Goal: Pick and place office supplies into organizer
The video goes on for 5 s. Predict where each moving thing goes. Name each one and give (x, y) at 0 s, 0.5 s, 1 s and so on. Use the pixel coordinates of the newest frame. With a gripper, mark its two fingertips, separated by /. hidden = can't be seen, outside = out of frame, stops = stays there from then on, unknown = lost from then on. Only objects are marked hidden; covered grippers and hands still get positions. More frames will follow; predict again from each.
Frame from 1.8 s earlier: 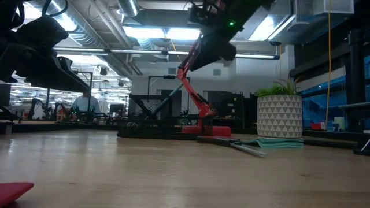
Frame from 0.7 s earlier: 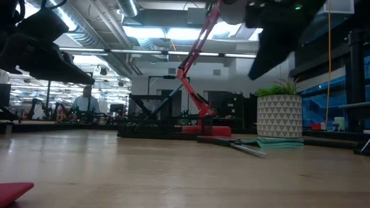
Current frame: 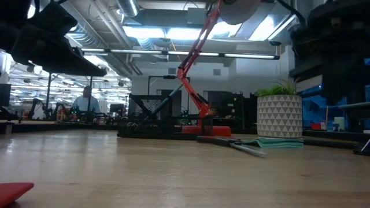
black binder clip: (364, 149) (364, 149) (364, 149) (364, 149) (364, 149) (363, 148) (348, 131) (289, 92) (227, 63) (176, 72) (166, 93)
robot's left gripper: (104, 74)/(101, 74) (107, 78)/(105, 77) (107, 78)/(105, 77) (107, 79)/(105, 78) (107, 78)/(105, 78) (107, 79)/(105, 78) (111, 73)/(110, 73) (111, 73)/(111, 72) (112, 69)/(112, 69) stops
robot's right gripper: (319, 107)/(322, 114) (343, 114)/(352, 120) (355, 129)/(365, 134) (361, 145)/outside (366, 147)/outside (364, 146)/(364, 146) (350, 134)/(350, 134) (289, 90)/(289, 90) (233, 62)/(233, 62) (183, 71)/(183, 71) (166, 94)/(166, 94)

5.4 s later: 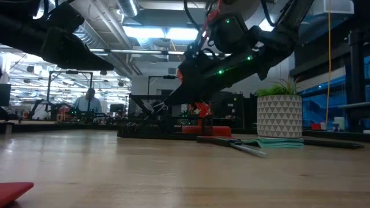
black binder clip: (157, 110) (159, 114) (160, 117) (160, 121) (158, 126) (157, 129) stops
robot's right gripper: (163, 107)/(163, 107) (164, 113)/(164, 113) (164, 116)/(164, 116) (164, 116)/(165, 116) (163, 116)/(165, 116) (161, 110)/(163, 110) (159, 90)/(164, 90) (194, 73)/(193, 75) (226, 80)/(224, 86) (220, 76)/(222, 85) (245, 100)/(248, 108)

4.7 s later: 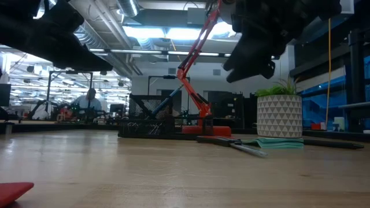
robot's left gripper: (112, 68)/(109, 67) (117, 64)/(112, 61) (133, 47)/(124, 44) outside outside (21, 128)/outside (23, 168)/outside outside outside outside outside
robot's right gripper: (222, 78)/(224, 88) (257, 110)/(259, 115) (264, 114)/(263, 117) (262, 114)/(261, 116) (256, 112)/(256, 114) stops

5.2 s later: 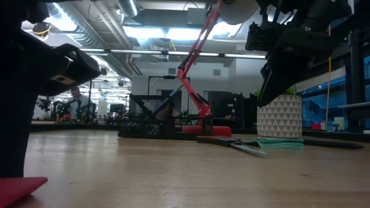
red eraser: (12, 191) (28, 176) (48, 113) (92, 79) (133, 94) (141, 112) (143, 122) (142, 125) stops
robot's left gripper: outside (48, 166)/(25, 173) (50, 131)/(28, 132) (101, 77)/(94, 77) (142, 88)/(139, 91) (143, 111)/(141, 114) (144, 119)/(142, 122) (146, 121)/(144, 124) (147, 120)/(143, 126) (148, 117)/(144, 123) (148, 116)/(146, 119)

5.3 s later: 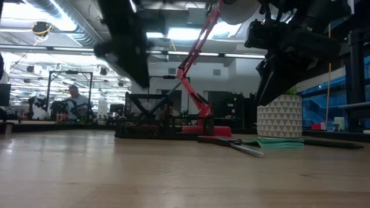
robot's left gripper: (146, 89)/(144, 90) (129, 56)/(127, 55) (122, 75)/(120, 74) (117, 85)/(115, 85) (117, 85)/(115, 85) (112, 91)/(109, 93) (108, 96)/(104, 99) (106, 98)/(103, 100) stops
robot's right gripper: (257, 112)/(252, 111) (262, 113)/(258, 115) (250, 102)/(251, 109) (229, 89)/(233, 99) (222, 76)/(228, 86) (207, 107)/(220, 111) (205, 128)/(220, 131) (204, 131)/(218, 132) (206, 142)/(220, 142) (208, 154)/(223, 153) (209, 155)/(223, 153)

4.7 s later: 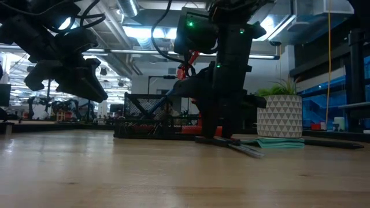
scissors with black and red handles: (228, 145) (228, 145) (240, 144) (229, 132) (211, 114) (173, 86) (143, 67) (144, 64) (145, 66) (143, 86) (144, 93)
robot's left gripper: (106, 98)/(102, 101) (106, 98)/(102, 101) (106, 98)/(102, 101) (106, 98)/(102, 101) (103, 102)/(99, 104) (102, 102)/(99, 104) (92, 109)/(87, 110) stops
robot's right gripper: (208, 155)/(223, 153) (209, 155)/(223, 153) (214, 154)/(218, 154) (212, 152)/(217, 151) (182, 122)/(188, 122) (143, 76)/(148, 78) (129, 54)/(134, 55) (131, 38)/(135, 39) (132, 51)/(136, 51) (126, 70)/(130, 68) (129, 78)/(133, 77)

